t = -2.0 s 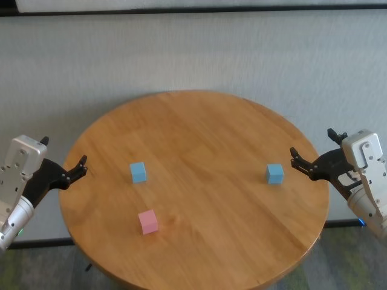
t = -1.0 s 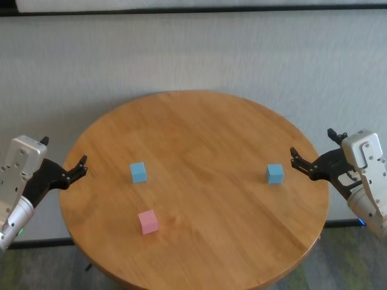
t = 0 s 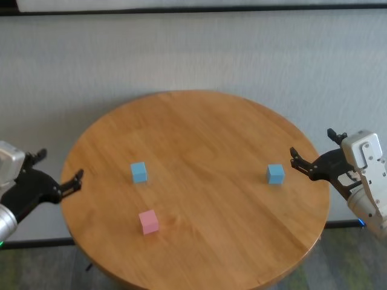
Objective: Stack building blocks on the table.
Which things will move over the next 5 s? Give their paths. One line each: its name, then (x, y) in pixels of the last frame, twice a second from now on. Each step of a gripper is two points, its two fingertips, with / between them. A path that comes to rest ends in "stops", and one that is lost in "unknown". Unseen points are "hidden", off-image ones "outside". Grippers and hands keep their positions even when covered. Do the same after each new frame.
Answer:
robot's left gripper: (51, 156)/(84, 175) (86, 182)/(108, 209) (114, 195)/(130, 224) (130, 198)/(144, 226) (137, 199)/(152, 227) (139, 198)/(154, 225) (142, 199)/(157, 226) (144, 204)/(159, 231) (145, 205)/(160, 232) (146, 207)/(159, 229) (148, 210)/(156, 225)

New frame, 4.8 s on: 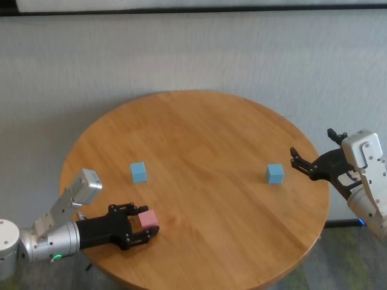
pink cube block: (149, 221) (148, 220) (140, 202) (172, 210) (185, 206) (188, 203) (185, 194) (190, 195) (195, 198) (192, 202) (191, 203)
robot's left gripper: (148, 209)/(158, 226) (147, 209)/(154, 221) (153, 200)/(158, 212) (176, 199)/(179, 212) (189, 197)/(192, 209) (191, 194)/(195, 205) (187, 188)/(193, 198) (190, 188)/(197, 197) (194, 190)/(201, 200) (192, 188)/(202, 202) (188, 182)/(204, 203)

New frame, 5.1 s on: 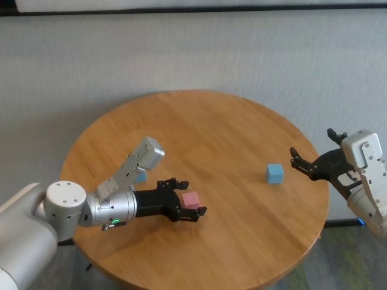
robot's left gripper: (187, 179)/(204, 200) (166, 154)/(189, 175) (118, 138)/(147, 156) (93, 134)/(125, 150) stops
robot's right gripper: (291, 151)/(324, 134) (291, 151)/(324, 134) (291, 151)/(324, 134) (291, 151)/(324, 134) (294, 154)/(328, 140) (290, 165)/(324, 156) (273, 172)/(306, 164) (263, 171)/(296, 165) (261, 174)/(294, 168) (261, 175)/(293, 170) (258, 173)/(290, 168)

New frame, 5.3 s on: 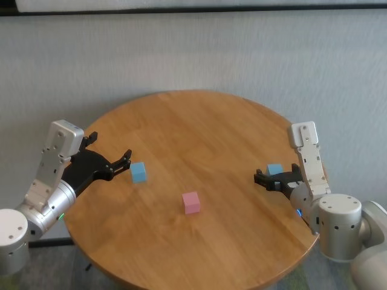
blue cube block: (275, 174) (275, 174) (275, 174) (276, 173) (271, 173) (245, 174) (223, 176) (207, 180) (194, 184) (193, 186) (194, 188)
robot's right gripper: (257, 173)/(289, 168) (257, 173)/(288, 168) (260, 172)/(284, 168) (265, 171)/(280, 169) (258, 169)/(269, 167) (232, 171)/(242, 166) (208, 182)/(216, 174) (191, 190)/(198, 181) (185, 192)/(191, 182) (185, 194)/(192, 184) (185, 195)/(192, 186)

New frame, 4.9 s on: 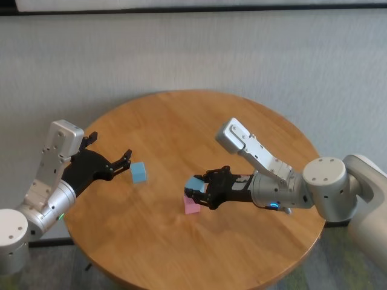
robot's right gripper: (185, 195)/(192, 186) (184, 197)/(191, 188) (184, 198)/(191, 189) (183, 199)/(190, 189) (183, 198)/(189, 189) (183, 198)/(190, 189) (181, 201)/(191, 187) (178, 200)/(195, 178) (184, 167)/(208, 145) (208, 126)/(238, 109) (225, 114)/(258, 100)

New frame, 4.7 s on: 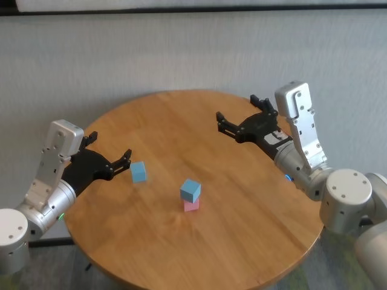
robot's left gripper: (93, 133)/(125, 150) (93, 133)/(125, 150) (93, 133)/(125, 150) (94, 134)/(125, 150) (99, 142)/(131, 157) (106, 153)/(138, 164) (108, 156)/(141, 163) (112, 158)/(145, 164) (113, 162)/(145, 168) (113, 163)/(145, 169) (116, 163)/(147, 169)
robot's right gripper: (217, 118)/(248, 102) (227, 114)/(260, 101) stops

